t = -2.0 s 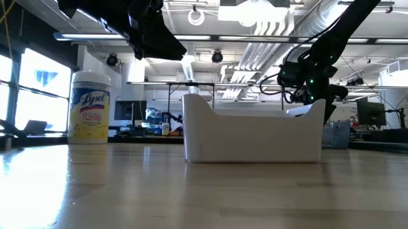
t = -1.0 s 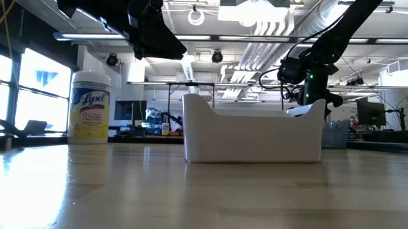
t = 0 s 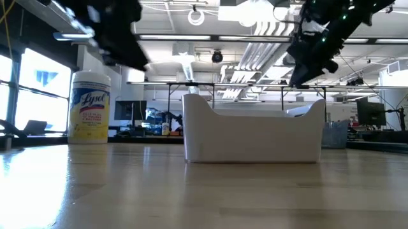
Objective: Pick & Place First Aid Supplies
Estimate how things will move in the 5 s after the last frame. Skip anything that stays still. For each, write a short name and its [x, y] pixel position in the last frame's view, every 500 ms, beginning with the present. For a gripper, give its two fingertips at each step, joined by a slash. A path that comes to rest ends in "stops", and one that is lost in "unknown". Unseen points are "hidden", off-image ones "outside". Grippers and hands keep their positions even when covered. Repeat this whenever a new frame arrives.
flat white bandage packet: hidden hidden hidden hidden hidden hidden [24, 98] [126, 66] [180, 55] [202, 53] [204, 54]
robot's left gripper: [149, 68]/[151, 61] outside outside outside outside outside outside [138, 57]/[138, 57] [184, 33]/[184, 33] [201, 41]/[201, 41] [202, 38]/[202, 38]
robot's right gripper: [290, 86]/[295, 87] [278, 71]/[282, 72] [278, 71]/[283, 72] [278, 71]/[283, 73] [279, 72]/[283, 73] [279, 72]/[283, 74] [277, 71]/[281, 73] [242, 51]/[240, 58] [207, 34]/[207, 50] [200, 48]/[202, 62] [200, 49]/[200, 50]

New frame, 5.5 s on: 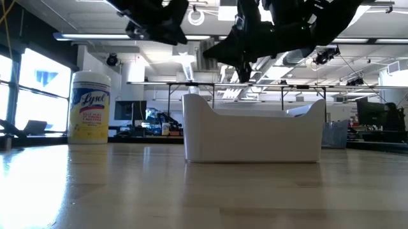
flat white bandage packet: [207, 55] [259, 80] [301, 100] hidden hidden hidden hidden hidden hidden hidden hidden
robot's left gripper: [179, 43]/[188, 42] [151, 58]/[161, 58] [146, 68]/[156, 69] [146, 65]/[157, 66] [131, 73]/[141, 76] [125, 75]/[136, 78] [123, 76]/[133, 80] [118, 76]/[129, 80] [170, 64]/[177, 61] [202, 44]/[203, 34] [203, 60]/[204, 51]
robot's right gripper: [202, 53]/[202, 53] [260, 86]/[260, 86] [307, 106]/[307, 106] [318, 109]/[318, 109] [308, 124]/[308, 124] [317, 126]/[317, 126] [312, 127]/[315, 129] [293, 97]/[298, 99] [278, 80]/[280, 84] [308, 50]/[308, 50] [329, 30]/[329, 30]

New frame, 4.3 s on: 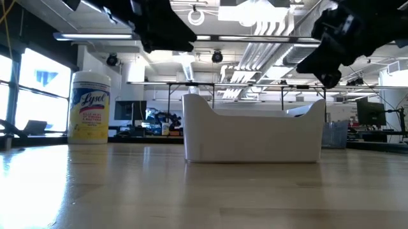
robot's left gripper: [192, 50]/[195, 42] [207, 50]/[208, 40] [198, 72]/[200, 65] [188, 68]/[192, 62] [150, 55]/[150, 50] [121, 42]/[120, 38] [95, 19]/[95, 19] [88, 30]/[88, 29] [88, 30]/[88, 30] [92, 37]/[92, 37] [92, 48]/[92, 48]
robot's right gripper: [294, 70]/[294, 72] [321, 31]/[321, 32] [333, 38]/[332, 38] [326, 51]/[326, 51] [320, 57]/[320, 57] stops

